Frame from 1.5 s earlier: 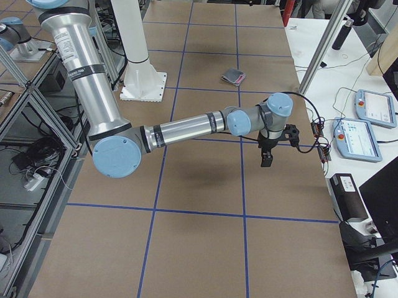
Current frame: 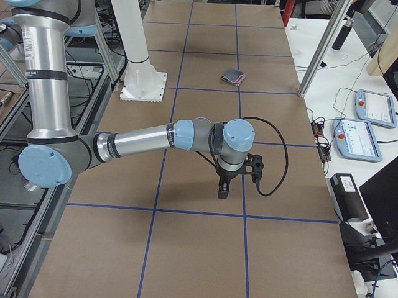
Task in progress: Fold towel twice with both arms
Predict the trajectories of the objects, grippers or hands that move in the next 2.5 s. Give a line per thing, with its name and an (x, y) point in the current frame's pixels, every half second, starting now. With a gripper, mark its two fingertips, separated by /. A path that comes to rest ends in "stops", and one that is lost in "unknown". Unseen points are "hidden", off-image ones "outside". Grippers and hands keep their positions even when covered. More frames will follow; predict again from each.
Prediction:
robot's right gripper: (224, 172)/(222, 194) (220, 174)/(217, 196) (216, 183)/(214, 206) (213, 187)/(210, 210) stops

